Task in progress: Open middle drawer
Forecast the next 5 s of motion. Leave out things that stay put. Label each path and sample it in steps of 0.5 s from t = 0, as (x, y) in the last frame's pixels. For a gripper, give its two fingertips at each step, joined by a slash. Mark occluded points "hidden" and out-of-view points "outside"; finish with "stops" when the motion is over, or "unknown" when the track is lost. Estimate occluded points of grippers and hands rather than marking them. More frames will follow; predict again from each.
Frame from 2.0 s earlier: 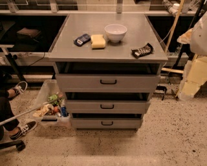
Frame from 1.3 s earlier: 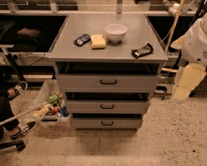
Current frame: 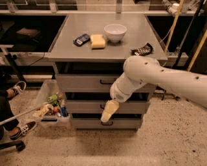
robot gripper: (103, 121)/(111, 87) (104, 122)/(111, 87) (101, 123)/(110, 93) (97, 120)/(108, 95) (96, 120)/(108, 97) (95, 120)/(107, 98) (92, 126)/(102, 105) (91, 129)/(101, 109) (90, 128)/(100, 108) (92, 123)/(103, 104) (97, 116)/(112, 98)

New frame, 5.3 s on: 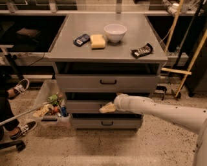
gray drawer with black handle: (107, 102) (107, 102) (107, 102) (107, 102) (108, 102) (108, 102) (108, 102) (108, 104) (108, 107) stops
robot gripper: (101, 111)/(117, 94) (101, 110)/(116, 94) (101, 108)/(116, 95) (102, 107)/(115, 95) (102, 109)/(114, 97) (103, 112)/(114, 98) (103, 111)/(114, 99) (103, 113)/(113, 101) (103, 117)/(111, 106) stops

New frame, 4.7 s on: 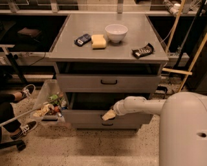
robot gripper: (103, 119)/(111, 108) (105, 118)/(111, 108) (107, 118)/(112, 109) (107, 118)/(112, 110) (107, 118)/(112, 110) (107, 118)/(112, 111) (108, 119)/(112, 112) (107, 120)/(112, 113) (108, 123)/(112, 115) (107, 121)/(112, 114) (108, 121)/(113, 113)

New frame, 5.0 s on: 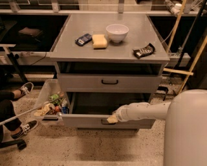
gray drawer with black handle: (108, 110) (108, 110) (108, 110) (108, 110) (108, 111) (107, 112) (108, 112) (108, 113) (107, 113) stops
robot gripper: (108, 121)/(113, 113) (108, 121)/(113, 113) (108, 121)/(113, 113) (108, 121)/(113, 113) (108, 122)/(113, 114) (108, 124)/(113, 117) (108, 125)/(113, 118) (108, 125)/(113, 118) (108, 126)/(113, 119) (108, 128)/(113, 120) (108, 130)/(113, 122)

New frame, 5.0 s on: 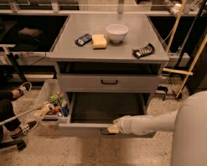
robot gripper: (108, 130)/(113, 122) (108, 130)/(113, 122) (108, 131)/(114, 123) (108, 132)/(114, 124) (109, 131)/(114, 123) (109, 134)/(114, 126) (109, 135)/(114, 127) (109, 135)/(114, 127) (109, 136)/(114, 128) stops

